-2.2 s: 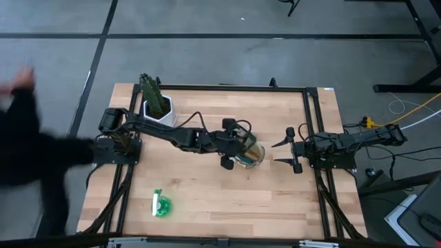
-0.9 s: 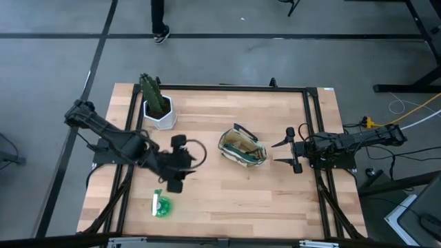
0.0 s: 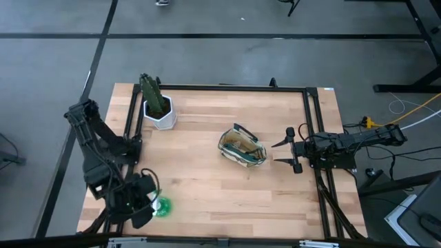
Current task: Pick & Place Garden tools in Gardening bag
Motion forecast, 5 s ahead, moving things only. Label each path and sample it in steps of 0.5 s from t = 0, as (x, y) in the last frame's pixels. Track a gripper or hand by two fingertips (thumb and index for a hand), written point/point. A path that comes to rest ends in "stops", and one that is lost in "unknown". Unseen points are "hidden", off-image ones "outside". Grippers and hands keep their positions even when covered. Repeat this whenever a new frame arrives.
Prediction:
green spray bottle: (161, 205) (161, 205) (164, 203) (167, 200) (167, 198) (158, 191) (160, 183) (183, 177) (204, 181) (218, 197) (230, 193)
robot's left gripper: (151, 203)/(153, 211) (148, 207)/(152, 214) (153, 206)/(158, 212) (160, 202)/(166, 207) (161, 198)/(165, 201) (159, 197)/(159, 197) (164, 194)/(164, 194) (184, 197)/(184, 197) (200, 200)/(200, 200) (205, 220)/(205, 220) (216, 214)/(216, 214)

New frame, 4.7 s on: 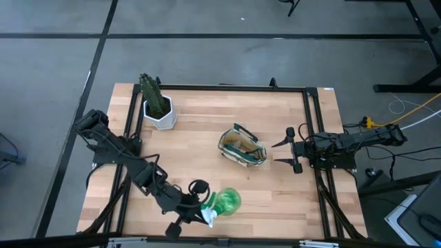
green spray bottle: (223, 205) (236, 186) (245, 170) (244, 160) (250, 154) (257, 148) (258, 137) (258, 132) (258, 132) (261, 135) (264, 145)
robot's left gripper: (208, 223)/(208, 223) (223, 205)/(223, 205) (233, 190)/(233, 190) (237, 181)/(237, 181) (245, 169)/(245, 169) (258, 165)/(258, 165) (260, 149)/(260, 149) (261, 147)/(261, 147) (261, 147)/(261, 147) (262, 151)/(262, 151) (263, 164)/(263, 164)

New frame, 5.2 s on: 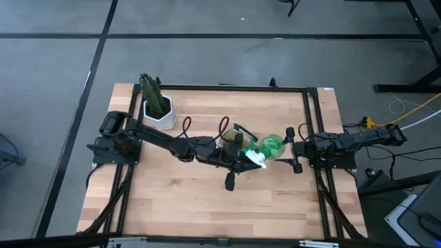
green spray bottle: (266, 149) (251, 146) (243, 146) (240, 144) (239, 141) (239, 140) (239, 140) (237, 141) stops
robot's left gripper: (261, 166)/(261, 167) (248, 163)/(248, 164) (244, 158)/(244, 158) (241, 161)/(241, 161) (239, 150)/(239, 150) (241, 146)/(244, 149) (241, 144)/(245, 150) (240, 159)/(242, 164) (252, 159)/(250, 168) (252, 157)/(251, 165) (252, 151)/(252, 159)

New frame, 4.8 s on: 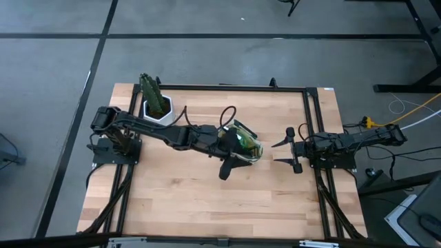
hand on the right: outside outside (422, 231)/(434, 219) (424, 232)/(435, 221) (425, 232)/(435, 222) (425, 231)/(435, 222) (425, 231)/(435, 222) (427, 232)/(438, 223) (427, 235)/(438, 225) (428, 237)/(440, 227) (427, 236)/(435, 226)
robot's left gripper: (252, 156)/(251, 165) (253, 150)/(253, 159) (256, 148)/(258, 158) (257, 148)/(258, 157) (240, 152)/(241, 161) (224, 146)/(224, 155) (206, 144)/(205, 153) (189, 143)/(188, 152) (182, 142)/(181, 151) stops

